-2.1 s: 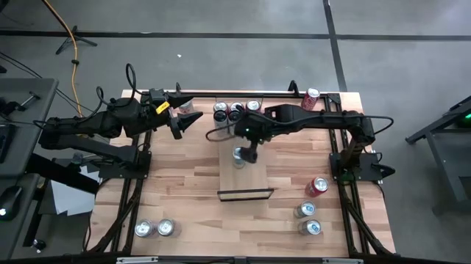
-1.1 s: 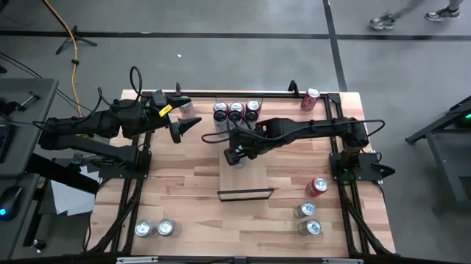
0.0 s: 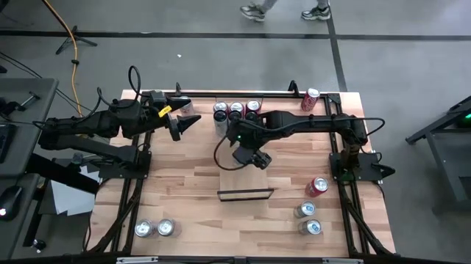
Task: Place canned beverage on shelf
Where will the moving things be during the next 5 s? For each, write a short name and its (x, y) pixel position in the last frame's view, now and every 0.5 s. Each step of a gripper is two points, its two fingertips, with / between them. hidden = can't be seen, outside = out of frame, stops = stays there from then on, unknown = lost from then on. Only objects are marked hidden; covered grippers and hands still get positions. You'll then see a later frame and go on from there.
slim silver and blue can: (238, 158) hidden hidden hidden (252, 147) (252, 148) (250, 150) (251, 145) stops
robot's right gripper: (246, 162)/(231, 147) (245, 160)/(229, 147) (243, 159)/(232, 150) (240, 149)/(240, 137) (252, 143)/(261, 135) (252, 143)/(263, 136) (249, 144)/(259, 137) (248, 142)/(260, 132) (246, 142)/(256, 128) (248, 139)/(246, 120) (257, 146)/(248, 130)

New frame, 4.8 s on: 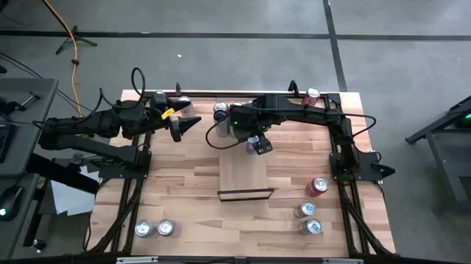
robot's left gripper: (191, 103)/(199, 116) (191, 103)/(199, 116) (191, 103)/(199, 116) (191, 103)/(199, 116) (191, 103)/(199, 116) (191, 103)/(199, 116) (191, 103)/(199, 116) (190, 102)/(199, 115) (190, 102)/(199, 115) (197, 110)/(201, 125) (204, 133)/(204, 133)
robot's right gripper: (254, 143)/(248, 126) (259, 148)/(250, 133) (257, 146)/(249, 133) (253, 144)/(251, 133) (252, 139)/(252, 127) (253, 140)/(251, 126) (253, 139)/(251, 124) (284, 136)/(286, 122) (287, 137)/(291, 125) (281, 133)/(282, 130) (280, 135)/(280, 135)

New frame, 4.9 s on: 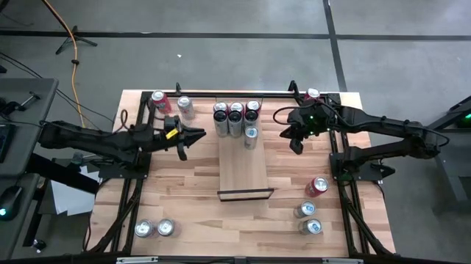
slim silver and blue can: (251, 138) (251, 138) (251, 138) (250, 138) (246, 139) (243, 139) (242, 139) (240, 139) (235, 138) (228, 136) (227, 136)
robot's left gripper: (205, 132)/(205, 132) (203, 135)/(203, 135) (201, 129)/(201, 129) (198, 123)/(198, 123) (198, 123)/(198, 123) (198, 123)/(198, 123) (198, 123)/(198, 123) (198, 123)/(198, 123) (198, 123)/(198, 123) (198, 124)/(198, 124) (200, 132)/(200, 132)
robot's right gripper: (280, 135)/(280, 134) (281, 132)/(281, 132) (270, 133)/(270, 133) (262, 134)/(262, 134) (254, 138)/(254, 138) (250, 138)/(250, 138) (249, 139)/(249, 139) (248, 138)/(248, 138) (238, 139)/(238, 139) (232, 138)/(232, 138) (233, 141)/(233, 141)

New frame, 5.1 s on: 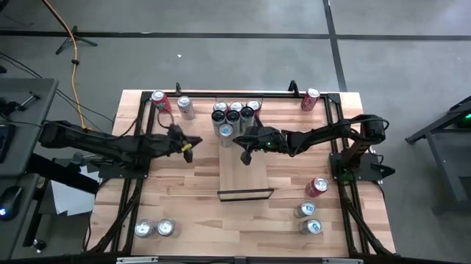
robot's left gripper: (201, 139)/(201, 139) (204, 127)/(204, 127) (212, 128)/(212, 128) (214, 127)/(214, 127) (214, 128)/(214, 128) (203, 119)/(203, 119) (198, 118)/(198, 118) stops
robot's right gripper: (233, 139)/(233, 139) (233, 139)/(233, 139) (233, 139)/(233, 139) (233, 139)/(233, 139) (233, 143)/(233, 143) (234, 143)/(234, 143) (229, 141)/(229, 141) (234, 140)/(234, 140) (236, 132)/(236, 132) (236, 129)/(236, 129) (244, 138)/(244, 138)

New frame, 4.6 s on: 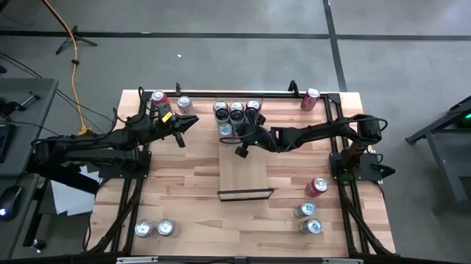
robot's right gripper: (236, 129)/(236, 129) (253, 137)/(253, 137) (281, 122)/(281, 122) (284, 118)/(284, 118) (285, 115)/(286, 113) (280, 130)/(284, 119) (293, 165)/(298, 150) (300, 200)/(318, 188) (298, 213)/(317, 204) (296, 213)/(313, 207) (304, 211)/(315, 204)

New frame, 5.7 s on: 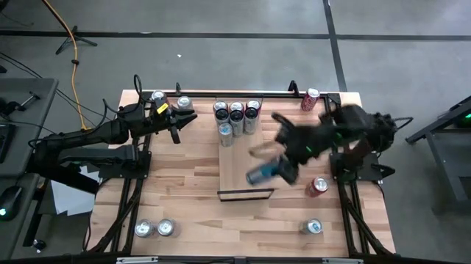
slim silver and blue can: (262, 173) (246, 152) hidden hidden (257, 156) stops
robot's right gripper: (273, 173)/(278, 163) (248, 152)/(253, 142) (254, 151)/(259, 142) (259, 158)/(265, 148) (258, 156)/(266, 147) (257, 161)/(265, 152) (256, 161)/(263, 152) (254, 162)/(264, 150) (256, 161)/(263, 144) (264, 159)/(256, 141) (267, 156)/(251, 143)

